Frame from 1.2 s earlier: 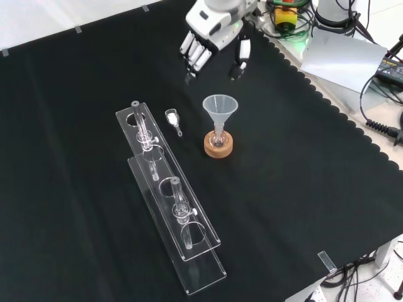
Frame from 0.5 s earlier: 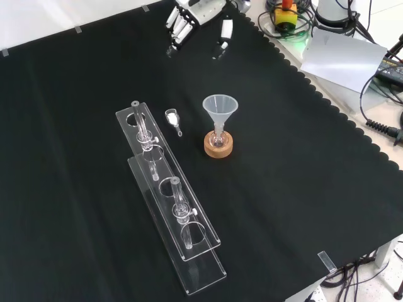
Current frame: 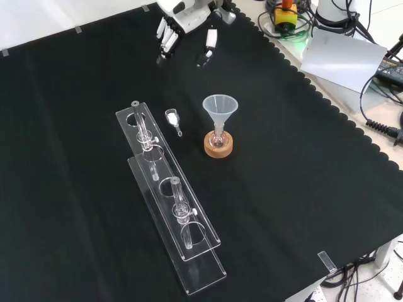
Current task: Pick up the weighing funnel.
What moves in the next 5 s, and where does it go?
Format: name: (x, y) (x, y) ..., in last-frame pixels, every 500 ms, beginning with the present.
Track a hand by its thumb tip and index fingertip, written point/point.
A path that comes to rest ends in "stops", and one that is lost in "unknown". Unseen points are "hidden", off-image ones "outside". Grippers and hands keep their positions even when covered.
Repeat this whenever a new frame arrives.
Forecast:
white five-fingered robot hand: (198, 65)/(159, 64) (191, 85)/(154, 85) (180, 101)/(145, 103) (182, 106)/(149, 108) (183, 110)/(153, 113) (183, 114)/(155, 116) (182, 116)/(155, 118) (181, 118)/(155, 119) (181, 119)/(156, 120) (182, 119)/(159, 120) (181, 117)/(163, 118)

